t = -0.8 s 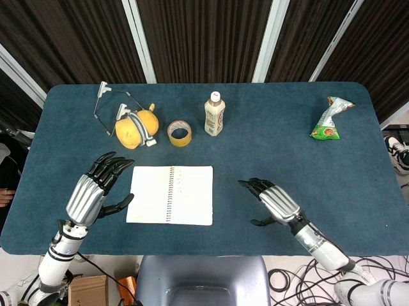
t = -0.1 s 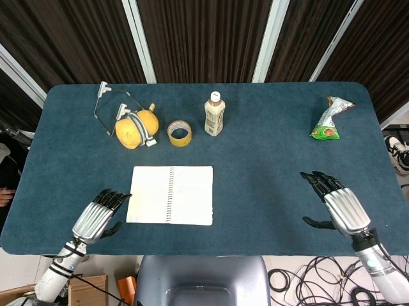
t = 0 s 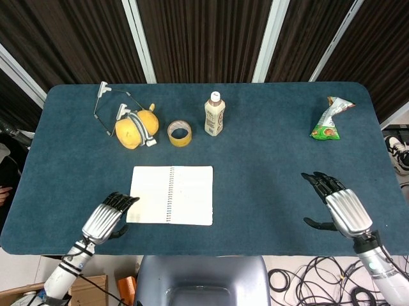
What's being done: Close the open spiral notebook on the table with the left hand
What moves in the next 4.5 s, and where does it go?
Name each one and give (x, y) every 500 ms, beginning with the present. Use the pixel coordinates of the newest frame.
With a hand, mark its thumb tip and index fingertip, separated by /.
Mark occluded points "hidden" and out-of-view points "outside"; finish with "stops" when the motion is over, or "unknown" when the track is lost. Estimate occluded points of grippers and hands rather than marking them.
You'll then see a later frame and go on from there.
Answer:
spiral notebook: (170, 195) (170, 195) (170, 195) (173, 193) (175, 190) (175, 191) (186, 194) (195, 197) stops
left robot hand: (127, 226)/(139, 198) (133, 226)/(146, 193) (137, 223)/(148, 191) (141, 216)/(150, 196) (145, 209)/(150, 200) (151, 209)/(155, 202) (182, 218)/(192, 211) (201, 220)/(215, 207) (188, 208)/(200, 186) (178, 200)/(186, 175)
right robot hand: (304, 219)/(302, 173) (300, 219)/(296, 173) (303, 220)/(301, 174) (305, 221)/(304, 175) (306, 222)/(306, 176) (308, 222)/(309, 176) (310, 222)/(312, 176) (311, 222)/(314, 176) (312, 222)/(315, 176) (314, 222)/(318, 176)

